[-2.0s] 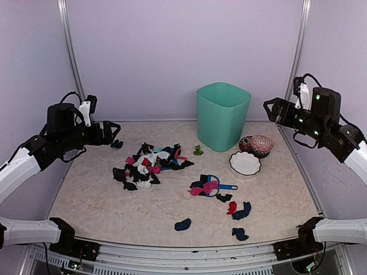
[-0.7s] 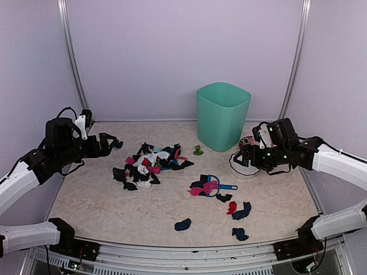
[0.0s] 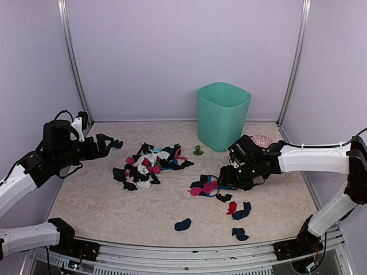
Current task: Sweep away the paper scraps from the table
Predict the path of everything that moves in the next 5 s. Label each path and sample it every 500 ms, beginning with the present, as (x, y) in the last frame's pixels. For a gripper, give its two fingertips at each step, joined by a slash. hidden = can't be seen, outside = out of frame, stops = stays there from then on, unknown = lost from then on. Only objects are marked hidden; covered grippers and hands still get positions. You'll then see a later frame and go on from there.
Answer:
blue hand brush: (213, 186) (213, 186) (213, 186) (213, 186) (213, 186) (213, 186) (213, 186) (211, 184) (208, 181) hidden (215, 150)
long pink paper scrap: (204, 188) (204, 188) (204, 188) (204, 188) (204, 188) (204, 188) (204, 188) (202, 190) (201, 189) (198, 184) (196, 182)
navy paper scrap: (197, 185) (197, 185) (197, 185) (197, 185) (197, 185) (197, 185) (197, 185) (194, 190) (190, 195) stops
robot's left gripper: (94, 144)/(113, 140) (96, 150)/(115, 146) (96, 150)/(116, 146) (96, 151)/(116, 147) (96, 152)/(116, 148) (96, 152)/(116, 149) (96, 153)/(116, 149) (97, 153)/(117, 150) (95, 152)/(115, 148) (94, 151)/(114, 147) (97, 149)/(114, 143)
robot's right gripper: (218, 183)/(233, 186) (209, 188)/(225, 190) (205, 193)/(221, 194) (205, 186)/(220, 187) (212, 192)/(225, 193) (215, 190)/(226, 192) (216, 191)/(223, 191) (218, 189)/(218, 189) (215, 171)/(215, 171) (227, 156)/(227, 156) (222, 158)/(222, 158)

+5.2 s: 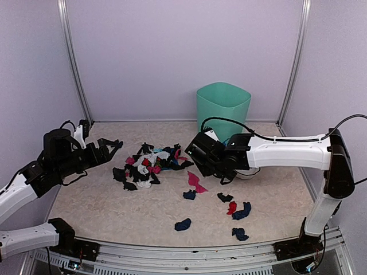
blue hand brush: (215, 150) (191, 157) (179, 152) (175, 149) (172, 147) (170, 146) (169, 145) (156, 143) (149, 147) (157, 156) (158, 153)
robot's left gripper: (102, 152)/(118, 145) (121, 156)/(128, 146) (148, 158)/(153, 148) (162, 154)/(170, 145) (168, 152)/(175, 145) (171, 149)/(175, 146) (172, 145)/(173, 145) (151, 143)/(151, 143) (145, 146)/(145, 146) (158, 157)/(158, 157) (160, 150)/(160, 150)
robot's right gripper: (217, 157)/(217, 157) (204, 158)/(204, 158) (190, 153)/(190, 153) (185, 152)/(185, 152) (183, 151)/(183, 151) (183, 149)/(183, 149) (181, 149)/(184, 149) (188, 152)/(202, 152) (203, 146)/(213, 147) (189, 146)/(189, 150) (179, 148)/(177, 150)

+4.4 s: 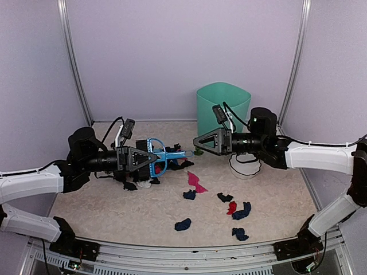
blue hand brush: (157, 157) (158, 154) (159, 151) (158, 150) (158, 151) (164, 150) (197, 142) (215, 141) (219, 146) (220, 149) (219, 152)
robot's left gripper: (155, 157)/(155, 157) (161, 151)/(160, 151) (160, 151)/(160, 151) (158, 151)/(158, 151) (159, 151)/(158, 151) (155, 153)/(158, 149) (135, 161)/(147, 155) (148, 161)/(163, 157) (154, 156)/(170, 152) (146, 154)/(161, 152) (152, 179)/(167, 180)
robot's right gripper: (194, 143)/(196, 146) (179, 149)/(178, 151) (178, 147)/(177, 148) (175, 145)/(175, 147) (173, 147)/(173, 147) (177, 145)/(177, 145) (215, 130)/(215, 130) (226, 141)/(227, 141) (229, 144)/(229, 144) (229, 146)/(229, 146) (227, 148)/(228, 148)

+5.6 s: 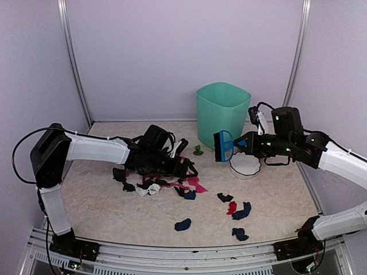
blue hand brush: (227, 146) (227, 146) (227, 147) (225, 146) (226, 145) (227, 146) (230, 149) (232, 147) stops
blue dustpan: hidden hidden (160, 162) (160, 162) (160, 162) (162, 160) (165, 158) stops
robot's left gripper: (183, 175)/(197, 175) (150, 153)/(168, 156) (135, 153)/(147, 157) (136, 155)/(145, 159) (137, 161)/(148, 166) (144, 165)/(151, 168) (148, 170)/(159, 176) (157, 174)/(167, 179) (159, 174)/(172, 179) (142, 160)/(158, 164) (158, 163)/(172, 166)
robot's right gripper: (235, 143)/(236, 143) (236, 141)/(237, 141) (234, 144)/(234, 144) (233, 142)/(234, 142) (233, 142)/(234, 142) (236, 143)/(236, 143) (238, 146)/(239, 146) (241, 144)/(242, 144) stops

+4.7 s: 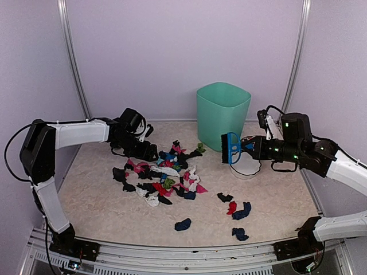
blue hand brush: (234, 148) (234, 149) (234, 150) (234, 150) (235, 149) (235, 148) (235, 147) (235, 146) (235, 146) (231, 147) (207, 143)
blue dustpan: (167, 159) (167, 159) (167, 159) (168, 159) (171, 156) (174, 151) (177, 147) (180, 138) (176, 125) (157, 115) (124, 111)
robot's left gripper: (142, 156)/(158, 159) (162, 170)/(174, 173) (160, 178)/(172, 180) (160, 179)/(171, 181) (161, 178)/(164, 178) (158, 155)/(161, 155) (171, 166)/(173, 164) (183, 158)/(182, 155) (172, 140)/(171, 137) (157, 138)/(158, 136) (119, 136)/(122, 135)
robot's right gripper: (243, 145)/(243, 145) (242, 146)/(243, 146) (242, 147)/(243, 147) (243, 147)/(244, 147) (243, 147)/(244, 147) (243, 147)/(243, 147) (243, 145)/(244, 145) (244, 144)/(244, 144) (244, 144)/(245, 144) (242, 144)/(243, 145) (216, 143)/(217, 143)

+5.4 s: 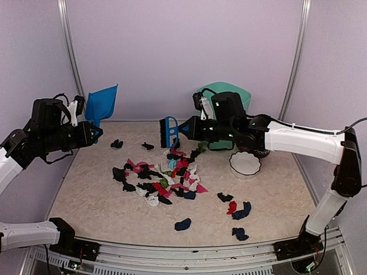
blue hand brush: (172, 132) (137, 128) (127, 135) (141, 147) (162, 134) (178, 142) (194, 150) (200, 157) (203, 158) (205, 157) (206, 163)
blue dustpan: (102, 106) (91, 113) (84, 113) (93, 116) (95, 125) (106, 132) (116, 139) (129, 151) (146, 165) (135, 147) (117, 160)
robot's left gripper: (98, 133)/(101, 132) (90, 140)/(92, 140) (82, 139)/(85, 138) (94, 139)/(97, 138) (98, 145)/(100, 143) (111, 147)/(112, 145) (116, 150)/(118, 148) (125, 164)/(126, 162) (140, 182)/(141, 180) (127, 157)/(129, 155) (120, 187)/(122, 185)
robot's right gripper: (179, 129)/(180, 129) (143, 127)/(144, 128) (134, 134)/(134, 135) (149, 149)/(150, 149) (179, 132)/(180, 133) (203, 146)/(203, 146) (209, 151)/(209, 151) (210, 156)/(211, 156) (214, 156)/(215, 156) (217, 156)/(218, 156) (219, 162)/(219, 162)

